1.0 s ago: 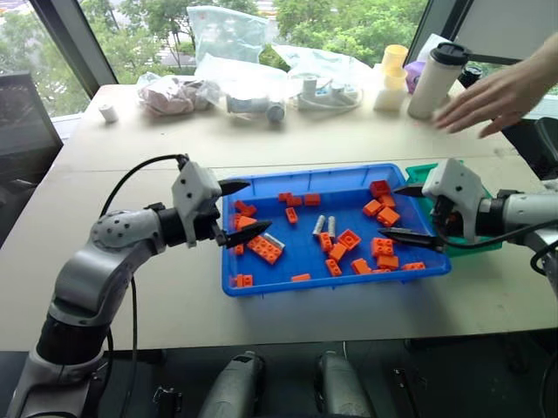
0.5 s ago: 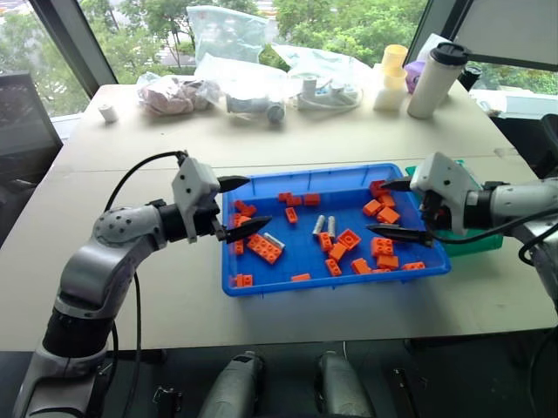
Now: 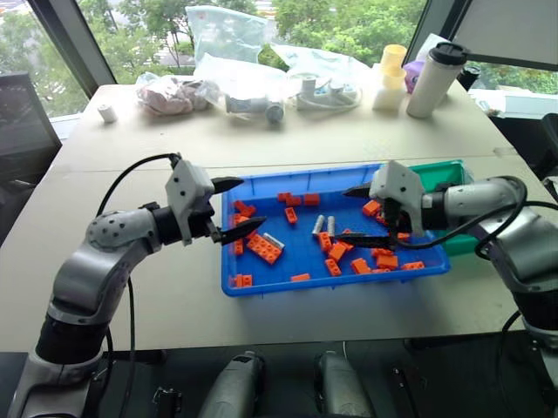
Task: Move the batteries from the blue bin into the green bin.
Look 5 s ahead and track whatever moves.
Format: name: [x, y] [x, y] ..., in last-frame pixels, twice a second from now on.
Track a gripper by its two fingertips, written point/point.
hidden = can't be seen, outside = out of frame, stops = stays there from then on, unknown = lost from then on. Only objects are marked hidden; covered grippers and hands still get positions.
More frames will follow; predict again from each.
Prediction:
silver battery: [273, 241] [273, 241] [269, 240] [272, 238] [380, 153] hidden hidden hidden hidden hidden hidden
silver battery: [318, 226] hidden hidden hidden [322, 226] [316, 225] [318, 226] [321, 216] [321, 205] [352, 165] hidden
silver battery: [331, 227] hidden hidden hidden [334, 227] [329, 226] [331, 227] [342, 232] [354, 238] [367, 244] [365, 243]
long orange brick: [264, 248] [264, 248] [253, 243] [249, 245] [256, 244] [251, 245] [254, 245] stops
square orange brick: [247, 227] [247, 227] [239, 222] [239, 218] [247, 216] [241, 216] [243, 216] stops
square orange brick: [349, 239] [349, 239] [344, 239] [344, 239] [351, 240] [345, 238] [348, 239] [357, 243] [367, 249] [378, 254] [376, 253]
square orange brick: [382, 247] [382, 247] hidden hidden [385, 249] [378, 246] [382, 247] [387, 248] [392, 248] [400, 249] [398, 248]
left gripper: [245, 180]/[267, 218] [232, 180]/[257, 219] [228, 182]/[253, 221] [226, 182]/[252, 220] [238, 179]/[264, 217] [260, 170]/[281, 210] [260, 171]/[282, 211] [254, 173]/[277, 212] [249, 174]/[274, 212] [248, 175]/[273, 212] [254, 175]/[278, 213]
right gripper: [342, 192]/[332, 236] [287, 214]/[284, 255] [281, 219]/[267, 252] [272, 233]/[267, 241] [381, 149]/[376, 158] [466, 183]/[444, 201] [344, 196]/[323, 227] [334, 198]/[316, 224] [331, 192]/[315, 214] [358, 157]/[340, 177] [375, 163]/[354, 189]

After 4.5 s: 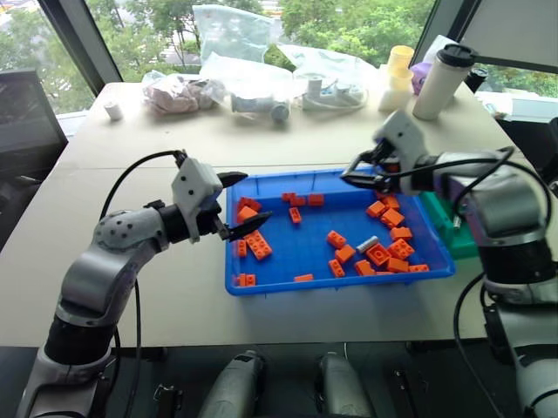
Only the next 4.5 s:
silver battery: [367, 244] [365, 243] [362, 241] [362, 241] [362, 241] [362, 241] [362, 242] [405, 206] [467, 148] hidden
left gripper: [248, 175]/[273, 212] [254, 175]/[278, 213] [260, 174]/[282, 213] [262, 174]/[283, 213] [260, 178]/[282, 215] [258, 179]/[281, 217] [258, 178]/[282, 215] [258, 178]/[282, 215] [259, 175]/[282, 213] [263, 170]/[284, 209]
right gripper: [358, 157]/[340, 177] [375, 163]/[354, 189] [391, 170]/[367, 201] [375, 218]/[356, 246] [370, 225]/[351, 250] [367, 227]/[350, 255] [363, 230]/[350, 253] [406, 193]/[393, 211] [466, 147]/[448, 169] [458, 175]/[435, 201]

